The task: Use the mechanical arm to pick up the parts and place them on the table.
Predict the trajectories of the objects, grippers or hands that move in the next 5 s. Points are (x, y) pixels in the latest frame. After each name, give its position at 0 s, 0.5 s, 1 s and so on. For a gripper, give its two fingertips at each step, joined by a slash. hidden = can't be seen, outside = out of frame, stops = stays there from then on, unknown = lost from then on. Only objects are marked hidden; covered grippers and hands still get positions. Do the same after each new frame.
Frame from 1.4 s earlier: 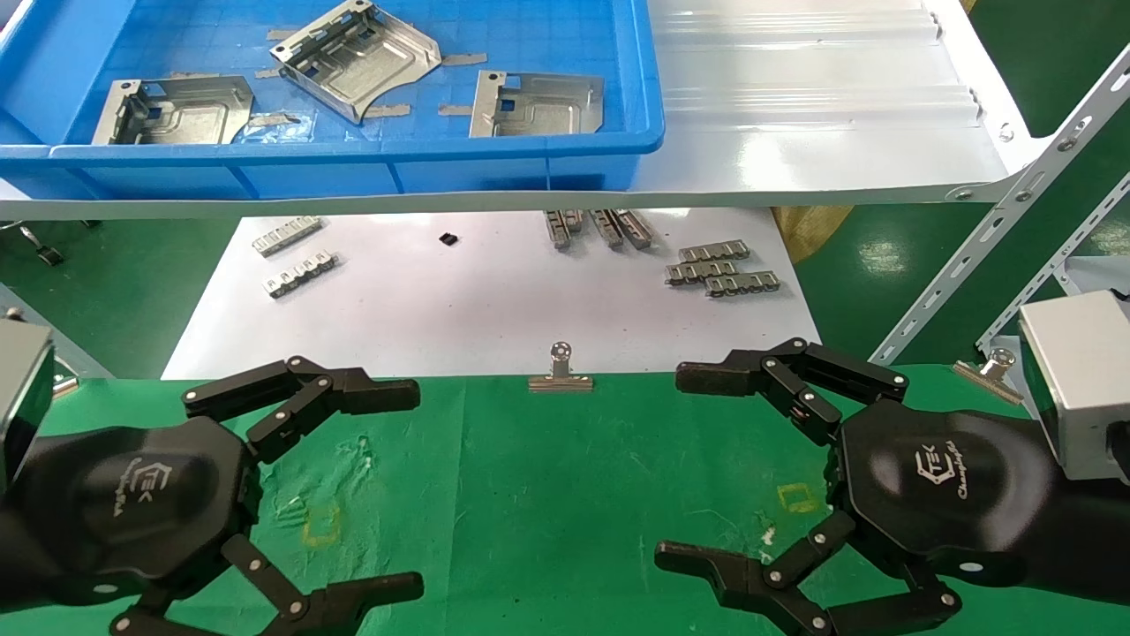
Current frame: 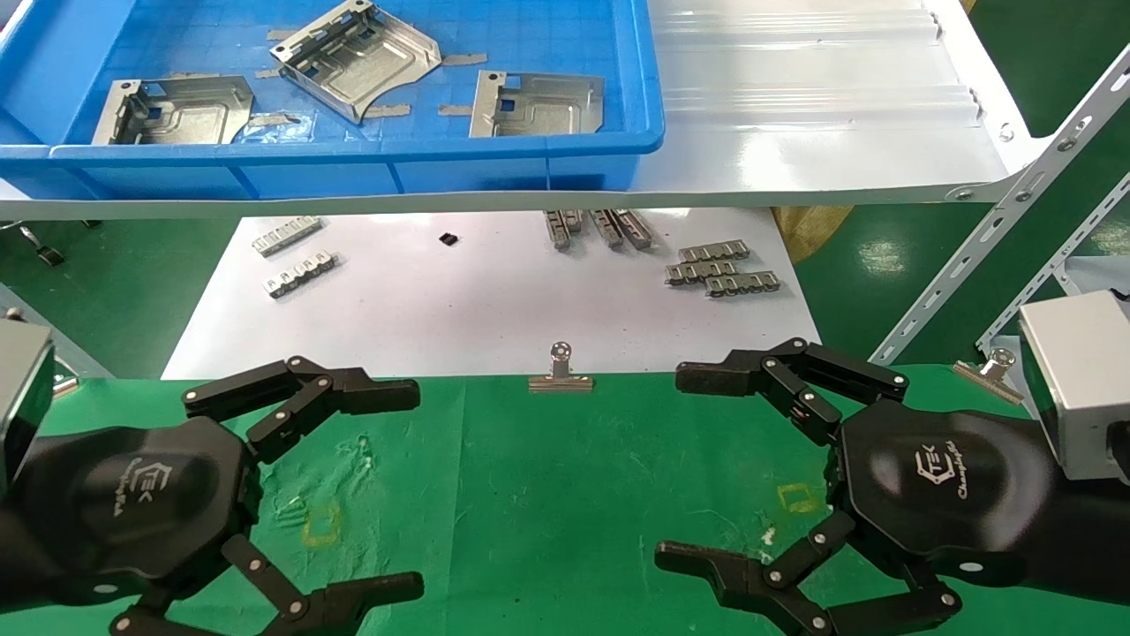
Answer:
stamped metal bracket: (357, 60) (357, 60) (357, 60) (357, 60) (357, 60) (357, 60) (357, 60) (381, 64) (388, 32) (448, 104) (378, 314)
robot's left gripper: (415, 566)/(414, 410) (415, 566)/(414, 410) (415, 566)/(414, 410) (424, 342)/(399, 220) outside (356, 4)/outside (353, 51)/(302, 9) (354, 61)/(329, 40) (360, 8)/outside (398, 56)/(393, 42) (366, 274)/(366, 259)
robot's right gripper: (725, 532)/(728, 394) (724, 530)/(727, 395) (713, 513)/(717, 405) (699, 478)/(702, 430) (697, 459)/(697, 447) (697, 456)/(697, 449) (697, 456)/(697, 449) (697, 456)/(697, 449) (697, 464)/(698, 442) (703, 492)/(707, 419) (717, 521)/(721, 400)

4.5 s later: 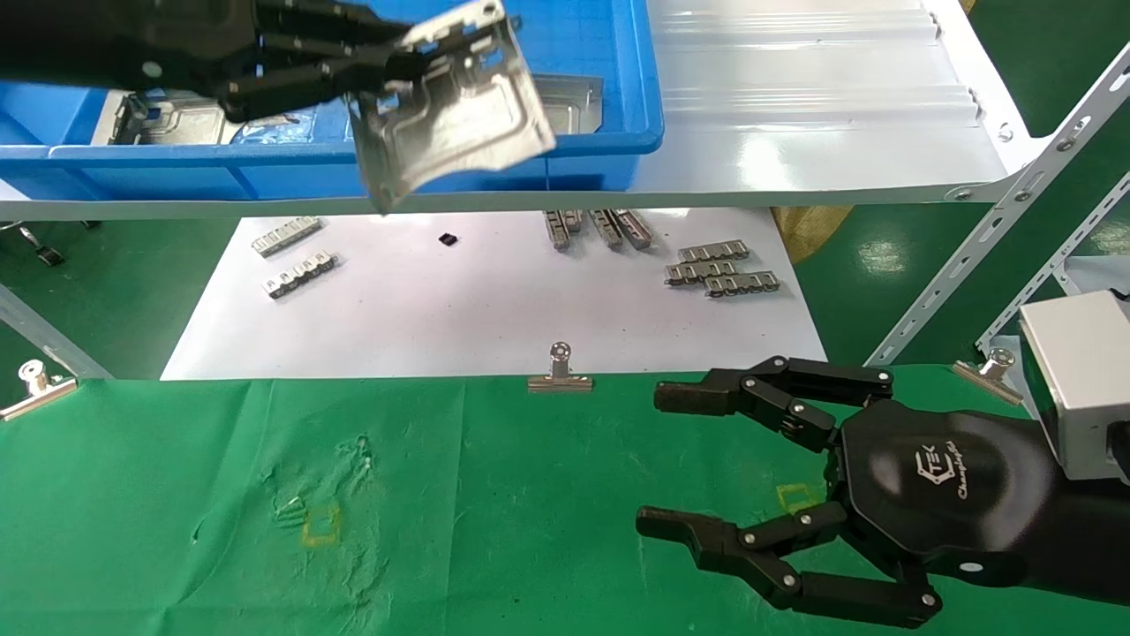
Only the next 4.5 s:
stamped metal bracket: (448, 104) (378, 314) (307, 470) (305, 509) (313, 519) stops
robot's left gripper: (398, 56)/(393, 42) (366, 274)/(366, 259) (314, 424)/(317, 411) (310, 466)/(313, 454) (325, 469)/(331, 441) (335, 494)/(345, 434) (372, 500)/(378, 413) (409, 498)/(407, 398) (425, 506)/(418, 391) (420, 548)/(416, 403)
robot's right gripper: (703, 492)/(707, 419) (717, 521)/(721, 400) (725, 532)/(728, 394) stops

